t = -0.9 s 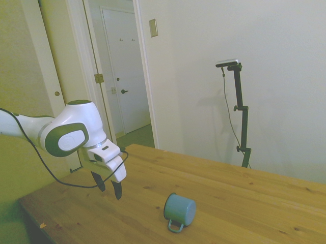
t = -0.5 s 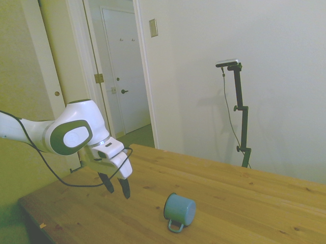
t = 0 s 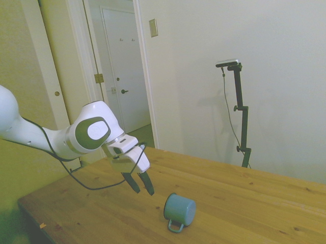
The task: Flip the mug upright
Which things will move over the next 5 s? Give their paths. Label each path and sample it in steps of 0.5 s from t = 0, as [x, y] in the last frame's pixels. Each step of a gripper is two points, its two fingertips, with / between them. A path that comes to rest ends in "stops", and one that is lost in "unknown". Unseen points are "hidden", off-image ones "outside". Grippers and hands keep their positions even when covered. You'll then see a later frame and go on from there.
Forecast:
teal enamel mug: [179, 211] [179, 211] [179, 211] [179, 211] [179, 211] [180, 211] [181, 211] [182, 211] [179, 206] [175, 195] [173, 185]
gripper: [150, 192]/[138, 190] [164, 193]/[152, 197] [171, 192]/[161, 198] [176, 191]/[169, 202] [180, 193]/[176, 204] [182, 193]/[180, 204] [183, 195]/[181, 204] [184, 200]/[183, 204] [183, 200]/[183, 200] [180, 190]/[180, 190] [180, 183]/[180, 183]

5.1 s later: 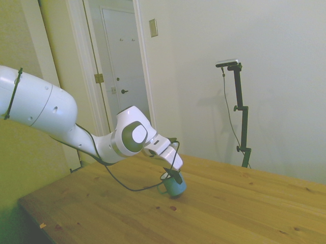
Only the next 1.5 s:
teal enamel mug: [173, 184] [173, 174] stops
gripper: [180, 182]/[180, 182] [182, 175]/[182, 175] stops

